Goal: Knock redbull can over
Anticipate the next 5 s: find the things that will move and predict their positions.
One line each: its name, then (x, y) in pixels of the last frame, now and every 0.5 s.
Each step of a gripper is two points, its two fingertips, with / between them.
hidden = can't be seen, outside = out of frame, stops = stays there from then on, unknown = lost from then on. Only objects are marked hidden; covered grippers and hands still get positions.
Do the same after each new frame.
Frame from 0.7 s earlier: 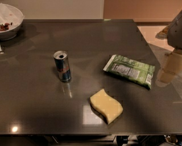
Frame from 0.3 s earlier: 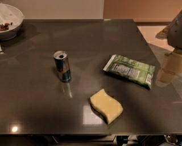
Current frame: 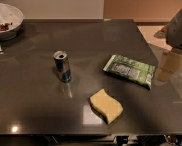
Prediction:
blue and silver Red Bull can: (63, 66) (63, 66) (63, 66) (63, 66) (63, 66) (63, 66) (63, 66) (63, 66) (63, 66) (63, 64) (68, 60)
robot gripper: (157, 83)/(155, 36) (139, 80)/(143, 35) (118, 77)/(125, 36) (98, 76)/(106, 37) (80, 78)/(91, 42) (70, 77)/(83, 43) (64, 76)/(78, 43) (60, 76)/(75, 43) (58, 72)/(68, 49) (58, 66)/(63, 54) (63, 61)/(67, 51)

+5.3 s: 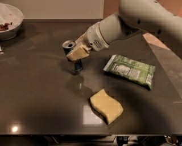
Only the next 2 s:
blue and silver Red Bull can: (73, 56) (79, 58) (86, 60) (88, 63) (88, 66)
robot gripper: (68, 57)/(72, 48) (75, 60)/(77, 50) (83, 63)/(83, 53) (86, 68)/(85, 57) (86, 71)/(84, 60)

